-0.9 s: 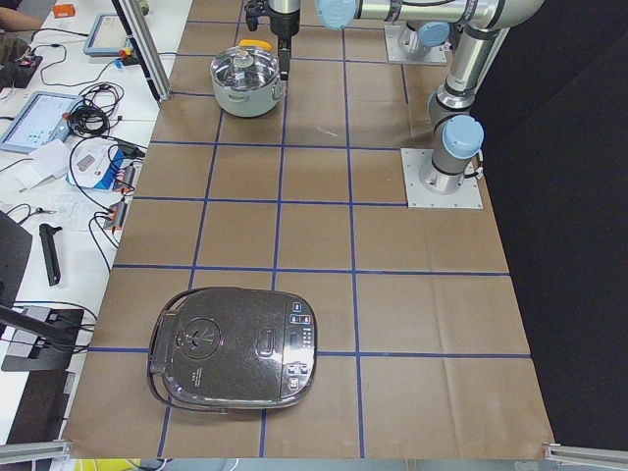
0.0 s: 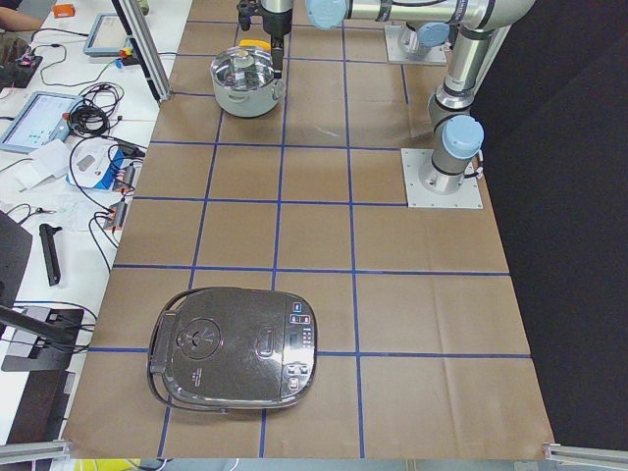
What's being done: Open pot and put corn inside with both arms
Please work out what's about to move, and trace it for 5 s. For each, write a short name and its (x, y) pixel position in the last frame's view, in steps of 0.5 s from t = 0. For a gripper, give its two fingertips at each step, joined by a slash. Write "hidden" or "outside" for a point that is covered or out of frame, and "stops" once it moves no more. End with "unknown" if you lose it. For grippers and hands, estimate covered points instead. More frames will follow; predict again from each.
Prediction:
glass pot lid: (244, 67) (244, 67) (244, 67) (244, 67) (243, 67) (243, 96) (243, 129) (242, 162) (244, 168) stops
yellow corn cob: (255, 45) (255, 45) (255, 45) (255, 45) (255, 45) (250, 45) (244, 45) (239, 45) (239, 67) (240, 78) (240, 80)
left gripper: outside outside (252, 32)/(252, 27) (252, 38)/(252, 33) (252, 47)/(252, 42) (248, 49)/(248, 43) (243, 49)/(243, 44) (238, 50)/(239, 44) (239, 71)/(239, 65) outside outside
right gripper: (278, 78)/(278, 71) (263, 71)/(263, 64) (248, 64)/(248, 57) (242, 63)/(242, 56) (241, 64)/(241, 58) (240, 94)/(241, 88) (239, 127)/(240, 120) (238, 160)/(239, 153) (241, 160)/(241, 152) (250, 143)/(250, 135) (265, 111)/(265, 103)

